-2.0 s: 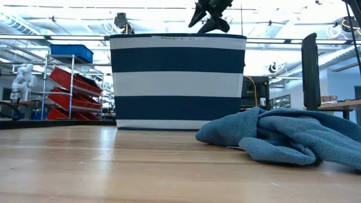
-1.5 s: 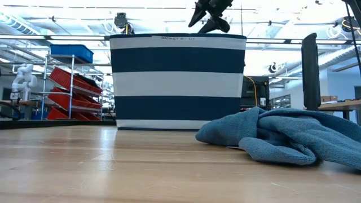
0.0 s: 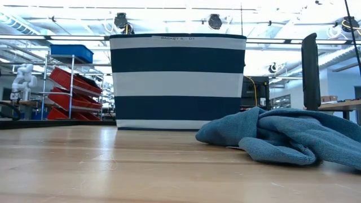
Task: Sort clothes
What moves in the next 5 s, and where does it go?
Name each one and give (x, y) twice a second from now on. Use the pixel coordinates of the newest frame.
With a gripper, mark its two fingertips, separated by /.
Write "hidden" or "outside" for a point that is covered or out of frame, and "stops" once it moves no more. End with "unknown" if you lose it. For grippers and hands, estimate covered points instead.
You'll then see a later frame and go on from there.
blue cloth: (289, 137) (289, 137) (289, 137) (290, 137) (284, 138) (268, 132) (235, 92) (212, 34) (197, 2) (199, 1) (206, 22)
right gripper: outside (229, 32)/(232, 37) (231, 57)/(236, 63) (253, 112)/(260, 120) (257, 138)/(262, 144) (237, 126)/(239, 129) (210, 62)/(212, 65) (208, 17)/(210, 20) outside outside outside

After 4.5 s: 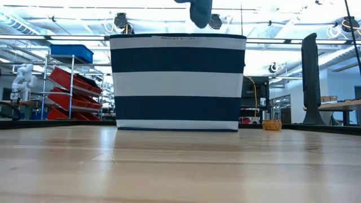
blue cloth: (199, 1) (206, 22) (213, 42) (215, 52) hidden hidden hidden hidden hidden hidden hidden
right gripper: outside outside (203, 31)/(206, 33) (202, 31)/(205, 33) (203, 32)/(209, 34) (204, 33)/(213, 36) (200, 28)/(209, 32) (193, 20)/(202, 26) outside outside (291, 9)/(287, 27)

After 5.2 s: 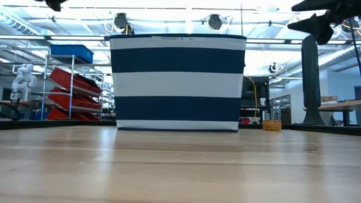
right gripper: (291, 9)/(287, 27) (290, 15)/(282, 33) (291, 21)/(279, 40) (295, 29)/(280, 46) (293, 40)/(280, 54) stops
left gripper: outside outside (75, 13)/(85, 23) (64, 23)/(78, 35) (68, 34)/(81, 44) stops

